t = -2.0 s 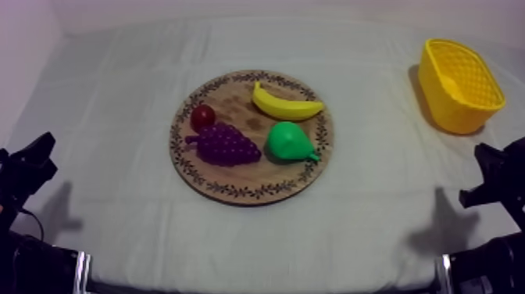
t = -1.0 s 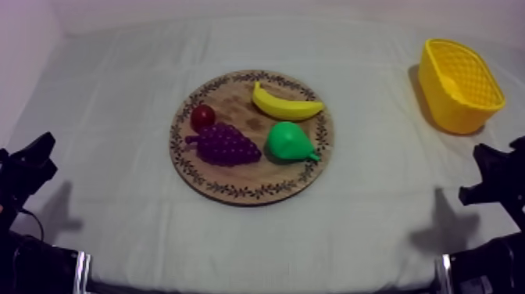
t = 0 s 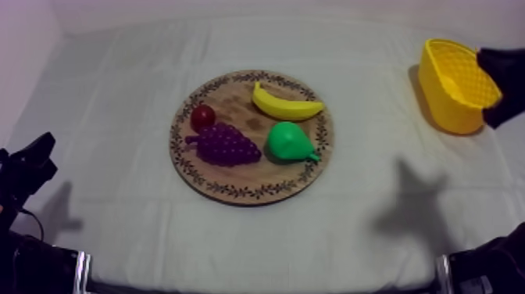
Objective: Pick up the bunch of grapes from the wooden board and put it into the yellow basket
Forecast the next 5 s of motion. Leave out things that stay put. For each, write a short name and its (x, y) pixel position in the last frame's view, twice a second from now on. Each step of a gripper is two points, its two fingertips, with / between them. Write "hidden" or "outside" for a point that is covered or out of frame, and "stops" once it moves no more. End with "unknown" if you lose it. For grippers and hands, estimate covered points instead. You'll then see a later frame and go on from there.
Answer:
purple bunch of grapes: (226, 145) (226, 145) (226, 145) (226, 145) (226, 145) (226, 145) (226, 145) (226, 145) (226, 145) (226, 134) (251, 71)
robot's right gripper: (485, 58)/(486, 58) outside outside (224, 16)/(224, 15) (212, 61)/(212, 61) (213, 88)/(219, 67) (211, 127)/(227, 67) (222, 150)/(235, 97) (224, 164)/(234, 115) (223, 149)/(232, 118) (241, 110)/(251, 77)

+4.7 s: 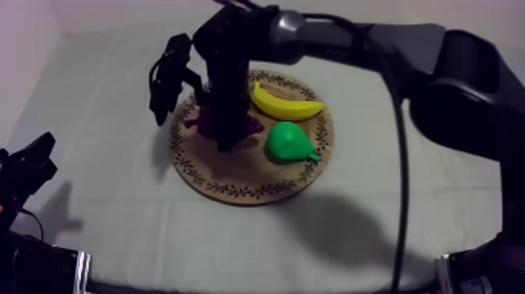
purple bunch of grapes: (226, 123) (267, 37) hidden hidden (487, 14) (476, 45) (466, 74) (461, 92) stops
robot's right gripper: (226, 139)/(235, 108) (261, 69)/(274, 36) outside outside outside/(505, 2) (462, 51)/(488, 51) (450, 64)/(484, 63) (477, 40)/(509, 41) (508, 25)/outside (510, 64)/outside (499, 128)/(512, 125)

